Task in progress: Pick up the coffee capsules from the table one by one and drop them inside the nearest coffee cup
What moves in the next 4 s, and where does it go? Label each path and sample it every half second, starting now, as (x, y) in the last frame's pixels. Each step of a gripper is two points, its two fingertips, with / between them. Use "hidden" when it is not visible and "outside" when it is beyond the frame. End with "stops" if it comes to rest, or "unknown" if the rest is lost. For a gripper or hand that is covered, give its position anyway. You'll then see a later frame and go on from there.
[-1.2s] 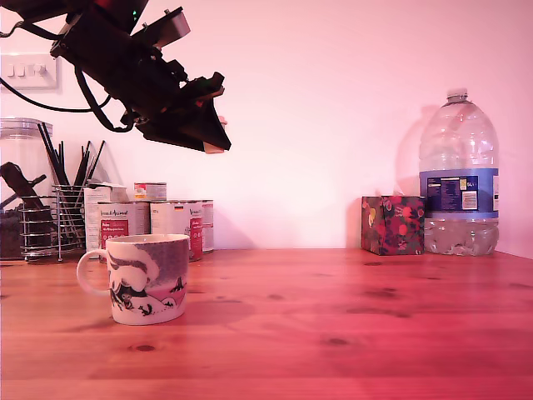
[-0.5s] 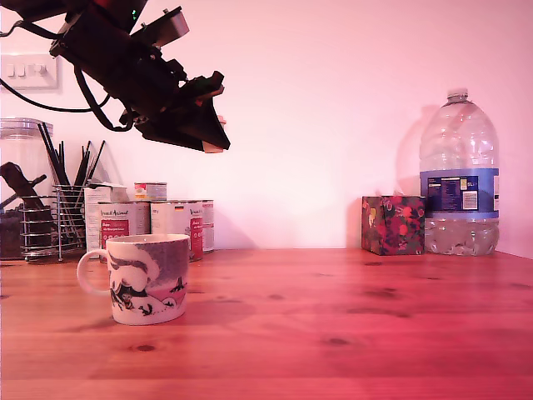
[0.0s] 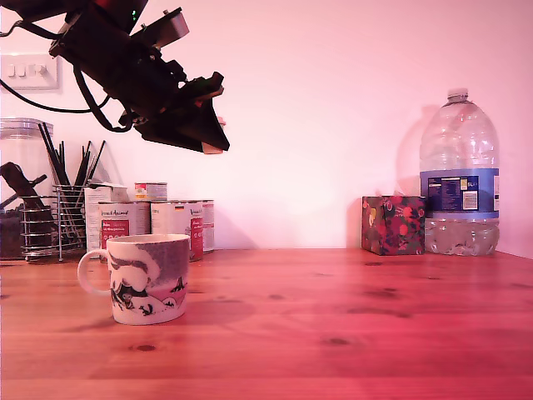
small pale coffee capsule: (212, 135) (211, 138) (148, 121) (107, 144) (131, 168) (146, 191) (144, 212) hidden hidden
gripper: (213, 151)/(227, 148) (210, 153)/(223, 150) (147, 127)/(162, 124) (98, 171)/(116, 168) (125, 198)/(142, 195) (141, 228)/(157, 226) (137, 235)/(154, 233) (133, 231)/(171, 228) (143, 193)/(146, 193)

